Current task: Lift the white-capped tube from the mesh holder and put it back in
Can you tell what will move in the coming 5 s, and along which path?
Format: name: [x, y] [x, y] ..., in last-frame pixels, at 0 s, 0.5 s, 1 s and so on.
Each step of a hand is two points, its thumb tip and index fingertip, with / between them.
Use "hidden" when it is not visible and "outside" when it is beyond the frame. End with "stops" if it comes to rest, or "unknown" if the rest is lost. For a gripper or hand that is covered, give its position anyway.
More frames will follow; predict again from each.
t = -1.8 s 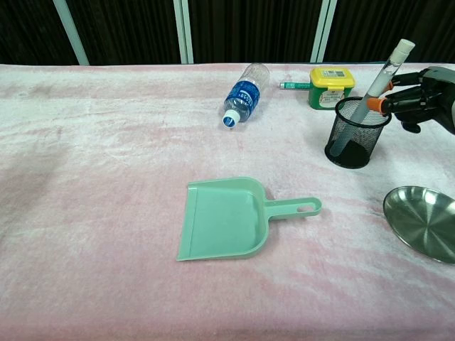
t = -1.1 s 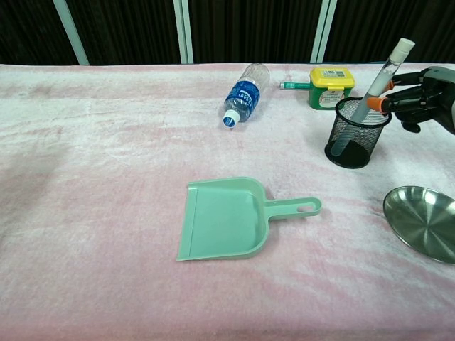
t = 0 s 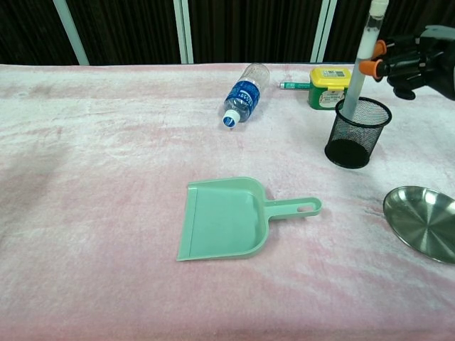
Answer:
white-capped test tube: [363, 60] [324, 17] [304, 7] [304, 17] [308, 33] hidden hidden [319, 13] [312, 14] hidden [303, 7]
right robot hand: [360, 67]/[371, 51] [331, 1]/[341, 0] outside [314, 14]/[320, 0] [308, 32]/[316, 9] outside outside outside [326, 33]/[331, 0] outside outside

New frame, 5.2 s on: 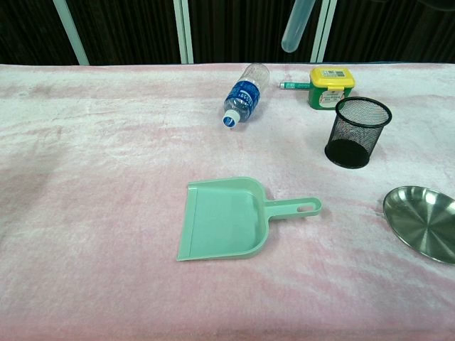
white-capped test tube: [303, 7] [338, 6] [341, 16] [353, 32] [363, 45] [368, 70] [364, 92] [360, 102] [358, 107] [350, 106] [345, 106]
right robot hand: outside [338, 2]/[338, 0] [339, 14]/[344, 0] [351, 36]/[360, 12] [362, 51]/[370, 26] [367, 77]/[373, 50] [362, 99]/[368, 74] [359, 109]/[363, 85] [357, 113]/[359, 90] [356, 114]/[351, 92] [365, 97]/[352, 73]

